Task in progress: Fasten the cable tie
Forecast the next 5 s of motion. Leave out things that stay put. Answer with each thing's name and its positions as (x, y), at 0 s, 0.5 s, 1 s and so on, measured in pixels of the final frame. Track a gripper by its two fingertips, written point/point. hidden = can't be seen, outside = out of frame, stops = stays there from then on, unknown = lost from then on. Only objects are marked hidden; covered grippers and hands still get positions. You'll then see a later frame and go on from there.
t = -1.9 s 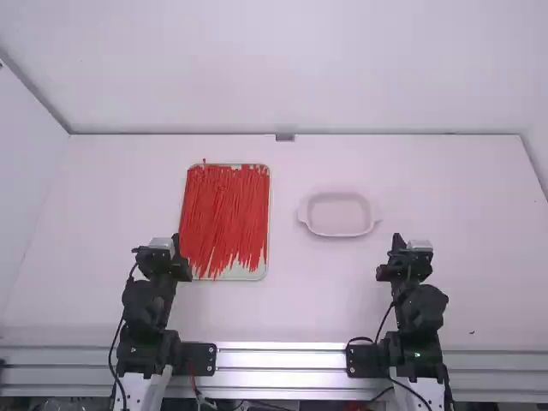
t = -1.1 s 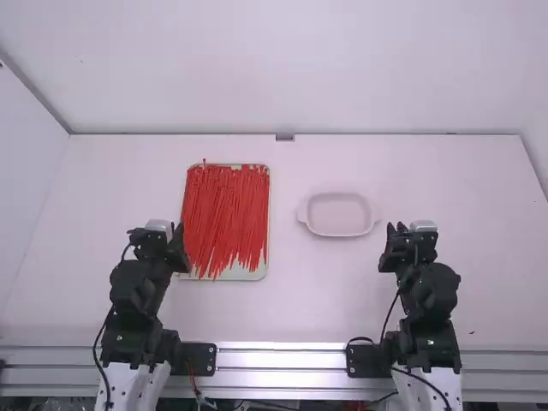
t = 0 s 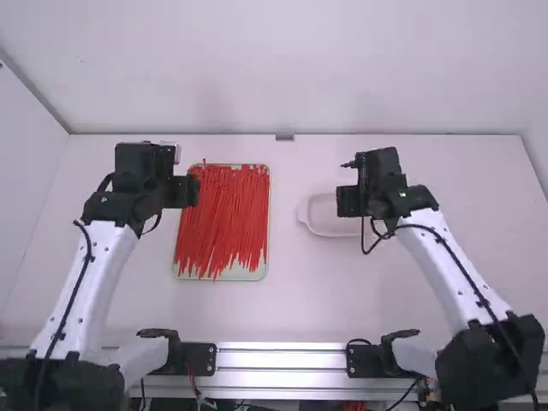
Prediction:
robot's left gripper: (168, 185)/(199, 185) (171, 176)/(207, 174) (181, 165)/(216, 165) (179, 146)/(214, 146) (186, 158)/(219, 156) (195, 168)/(225, 166) (204, 173)/(222, 172) (205, 184)/(223, 183) (203, 188)/(222, 186) (204, 163)/(232, 166) (193, 163)/(215, 163)
robot's right gripper: (339, 198)/(369, 197) (325, 191)/(361, 190) (325, 185)/(363, 184) (318, 180)/(355, 176) (318, 180)/(355, 176) (319, 182)/(356, 177) (319, 183)/(356, 178) (318, 181)/(356, 178) (318, 181)/(356, 178) (320, 189)/(358, 187) (314, 192)/(351, 191)

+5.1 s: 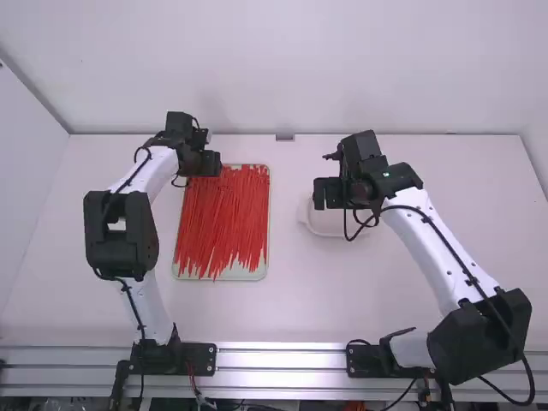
red cable tie: (206, 229) (206, 229) (206, 229) (206, 229) (206, 229) (206, 229) (206, 226) (206, 211) (206, 196) (210, 189) (218, 188)
robot's left gripper: (201, 167)/(222, 167) (221, 172)/(231, 173) (221, 179)/(228, 179) (221, 185)/(225, 186) (221, 190)/(225, 191) (222, 191)/(225, 191) (223, 192)/(226, 193) (220, 184)/(222, 184) (218, 163)/(220, 163) (191, 121)/(193, 121) (181, 143)/(183, 143)
robot's right gripper: (314, 197)/(350, 196) (304, 199)/(341, 197) (305, 196)/(341, 194) (304, 194)/(340, 192) (306, 193)/(342, 192) (306, 195)/(342, 193) (306, 195)/(342, 193) (306, 194)/(342, 193) (306, 194)/(342, 193) (306, 192)/(342, 190) (292, 188)/(325, 183)

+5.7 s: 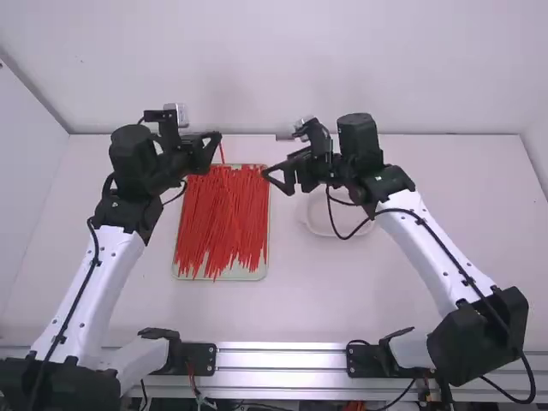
red cable tie: (230, 186) (257, 184) (264, 185) (282, 173) (296, 157) (304, 142) (288, 149) (284, 152) (282, 151) (274, 145) (267, 143)
robot's left gripper: (219, 135)/(220, 135) (251, 131)/(253, 131) (251, 126)/(252, 126) (239, 120)/(260, 125) (221, 89)/(245, 115) (261, 81)/(263, 120) (286, 109)/(283, 129) (285, 114)/(284, 119) (286, 114)/(286, 114) (267, 92)/(267, 92) (259, 97)/(259, 97)
robot's right gripper: (264, 173)/(288, 159) (248, 175)/(266, 162) (252, 171)/(252, 171) (271, 160)/(271, 160) (300, 147)/(300, 147) (295, 136)/(295, 136) (270, 149)/(270, 149) (275, 146)/(275, 146) (274, 149)/(274, 144) (291, 168)/(291, 127) (305, 191)/(306, 149)

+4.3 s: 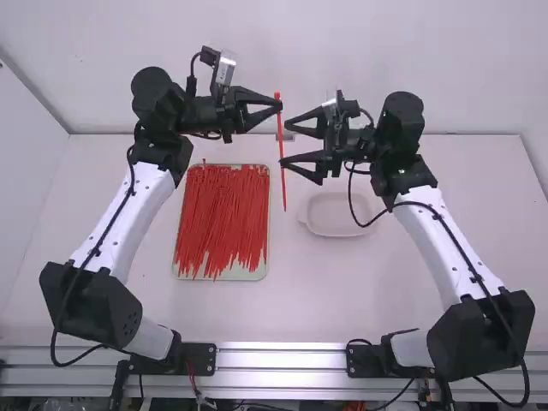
red cable tie: (281, 151) (265, 137) (270, 153) (277, 171) (278, 174) (277, 173) (277, 172) (278, 173) (279, 167) (281, 151) (282, 143)
robot's left gripper: (281, 105)/(281, 105) (258, 91)/(258, 91) (260, 100)/(260, 100) (275, 117)/(275, 117) (277, 128)/(277, 128) (276, 126)/(276, 126) (269, 121)/(269, 121) (272, 124)/(272, 124) (276, 125)/(276, 125) (278, 126)/(278, 126) (277, 118)/(277, 118)
robot's right gripper: (281, 161)/(285, 127) (298, 184)/(298, 143) (306, 202)/(305, 156) (286, 216)/(281, 180) (280, 208)/(278, 195) (278, 206)/(278, 199) (278, 204)/(278, 201) (278, 203)/(278, 200) (279, 198)/(279, 198) (277, 164)/(277, 164) (285, 146)/(285, 146)

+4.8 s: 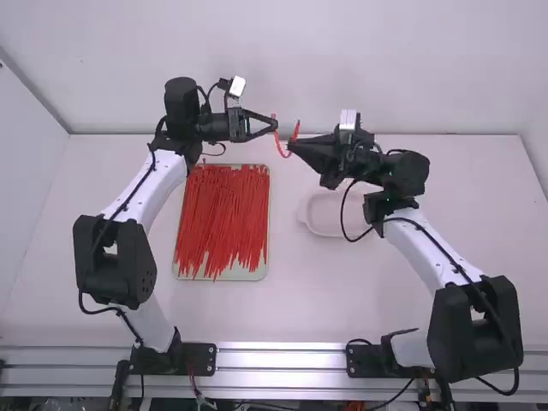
red cable tie: (284, 141) (279, 145) (275, 148) (274, 149) (273, 151) (272, 152) (271, 152) (271, 152) (271, 152) (272, 151) (276, 150)
robot's left gripper: (277, 123)/(277, 123) (277, 113)/(277, 113) (277, 121)/(277, 121) (277, 127)/(277, 127) (274, 129)/(274, 129) (274, 130)/(274, 130) (275, 131)/(275, 131) (276, 132)/(276, 132) (276, 132)/(276, 132) (276, 133)/(276, 133) (280, 135)/(280, 135)
robot's right gripper: (289, 145)/(289, 145) (280, 154)/(280, 154) (270, 167)/(270, 167) (268, 167)/(268, 167) (268, 166)/(268, 166) (268, 165)/(268, 165) (266, 167)/(266, 167) (266, 167)/(266, 167) (266, 166)/(266, 166) (266, 161)/(266, 161) (270, 155)/(270, 155)

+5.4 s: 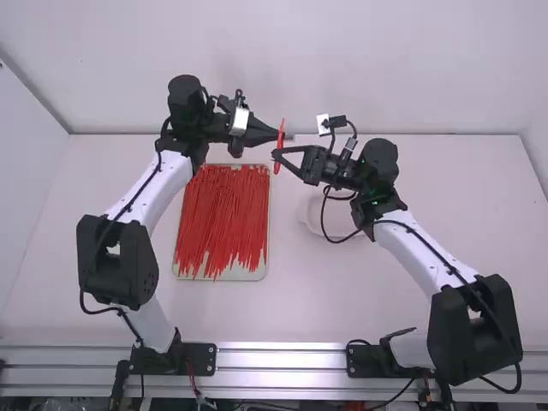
red cable tie: (279, 149) (282, 149) (285, 147) (284, 151) (295, 158) (298, 161) (299, 163) (300, 168) stops
robot's left gripper: (285, 136)/(285, 136) (286, 138)/(286, 138) (290, 139)/(290, 139) (290, 142)/(290, 142) (301, 150)/(301, 150) (305, 154)/(305, 154) (305, 155)/(305, 155) (304, 159)/(304, 159) (304, 169)/(304, 169) (299, 196)/(299, 196) (298, 201)/(298, 201)
robot's right gripper: (274, 152)/(274, 152) (278, 150)/(278, 150) (283, 146)/(283, 146) (303, 139)/(305, 139) (301, 136)/(303, 135) (301, 136)/(302, 136) (301, 137)/(301, 137) (300, 140)/(300, 140) (306, 138)/(306, 138) (306, 135)/(306, 135) (311, 126)/(311, 126)

